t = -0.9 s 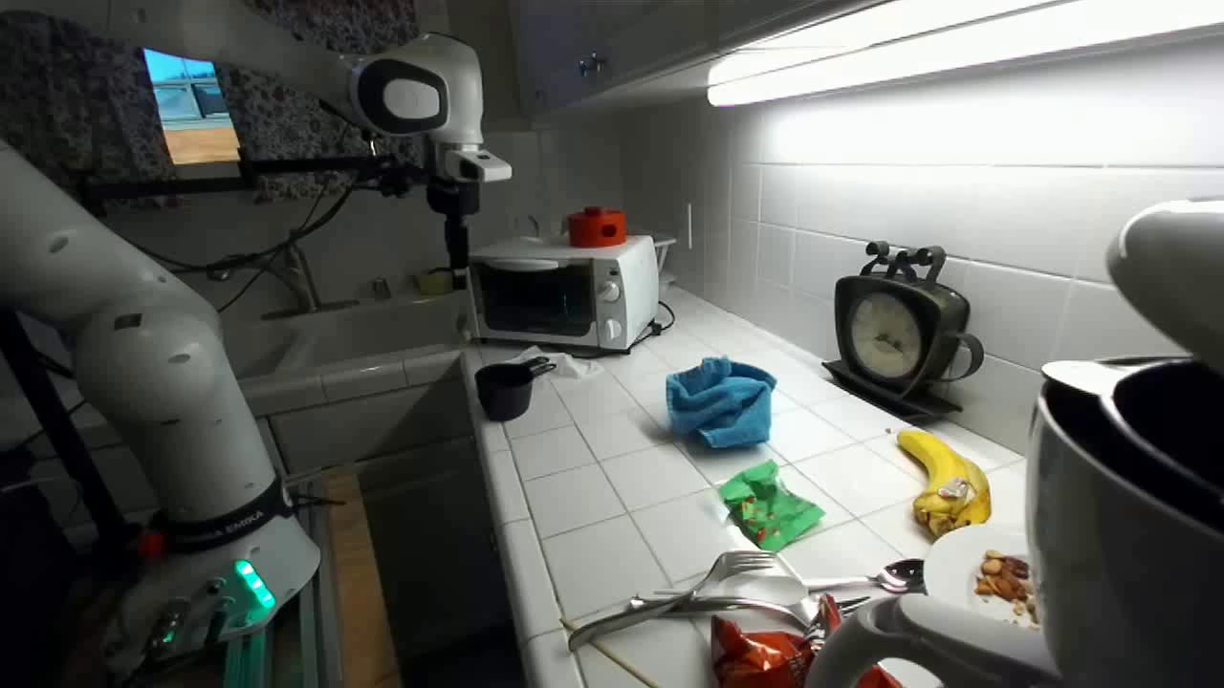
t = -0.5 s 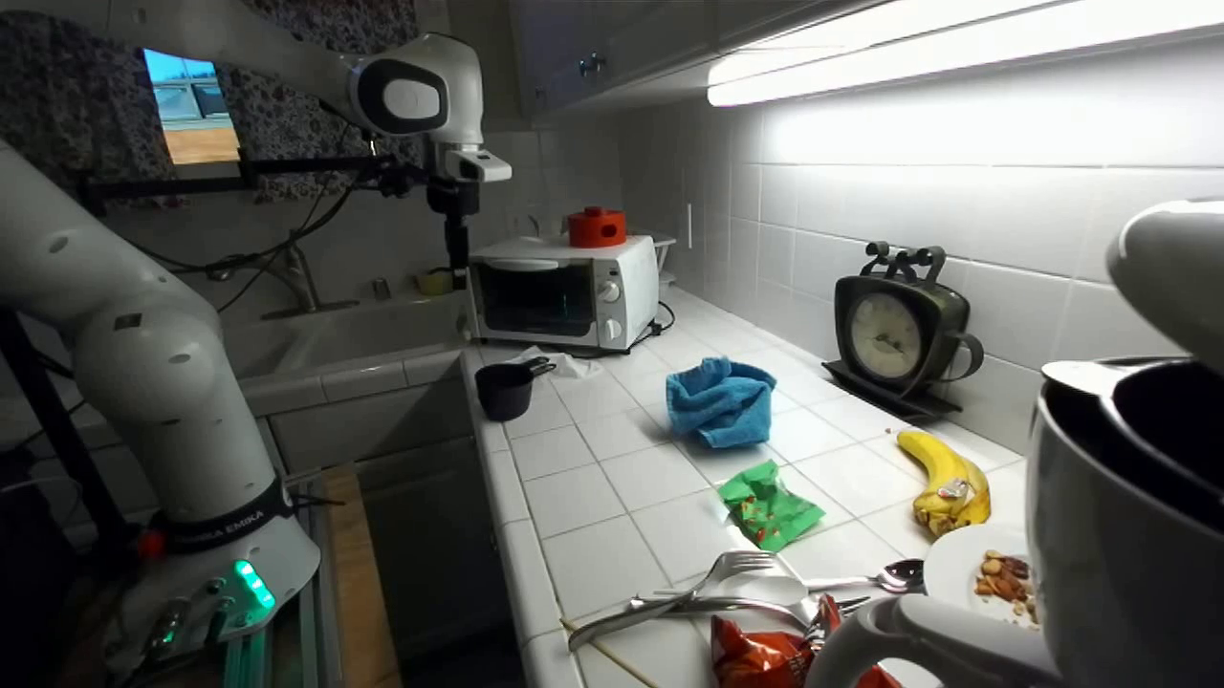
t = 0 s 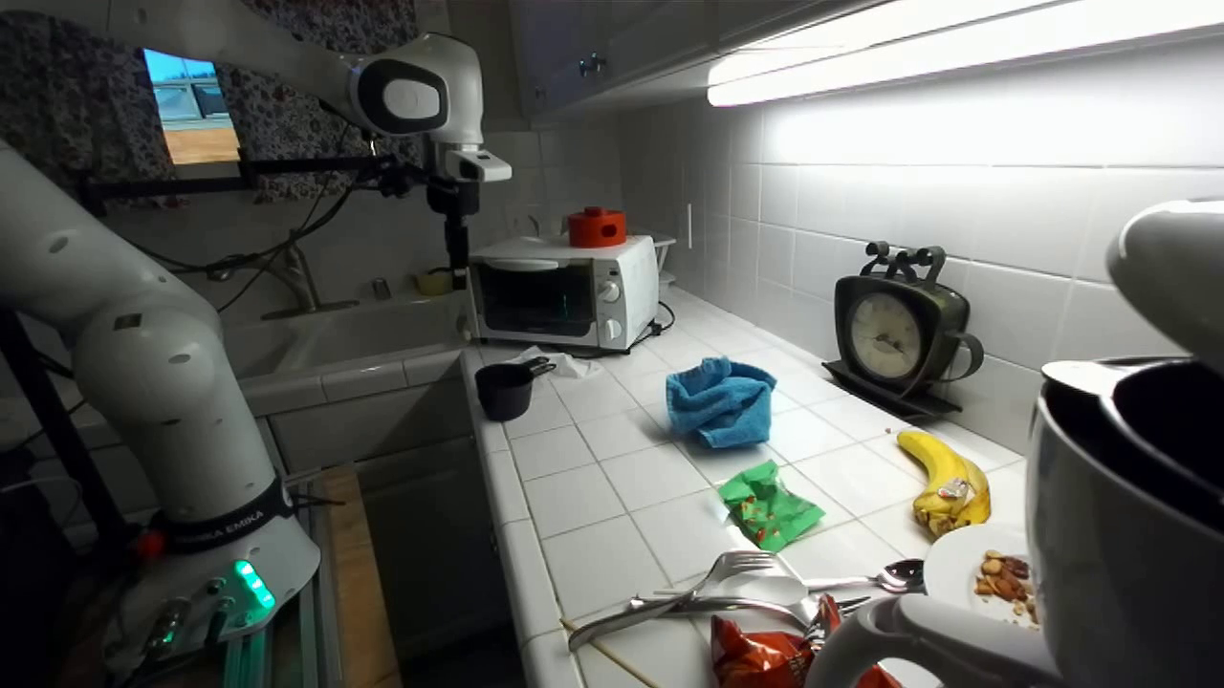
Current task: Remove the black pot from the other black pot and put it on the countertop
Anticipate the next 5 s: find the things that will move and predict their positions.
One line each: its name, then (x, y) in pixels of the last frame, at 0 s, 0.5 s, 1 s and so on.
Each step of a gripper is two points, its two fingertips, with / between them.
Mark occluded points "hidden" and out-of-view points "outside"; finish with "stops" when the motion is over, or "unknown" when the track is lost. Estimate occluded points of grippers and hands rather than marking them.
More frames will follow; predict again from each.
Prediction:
large black pot: (507, 388) (507, 388) (507, 388) (507, 388) (507, 388) (505, 388) (515, 381) (526, 373) (537, 365) (545, 387) (552, 409)
gripper: (461, 288)/(459, 272) (481, 292)/(477, 280) (504, 323)/(494, 305) (510, 337)/(495, 316) (496, 365)/(480, 344) (488, 378)/(479, 367) (495, 373)/(494, 372) (517, 363)/(517, 362) (532, 351)/(532, 351) (552, 362)/(552, 361) (554, 398)/(554, 398)

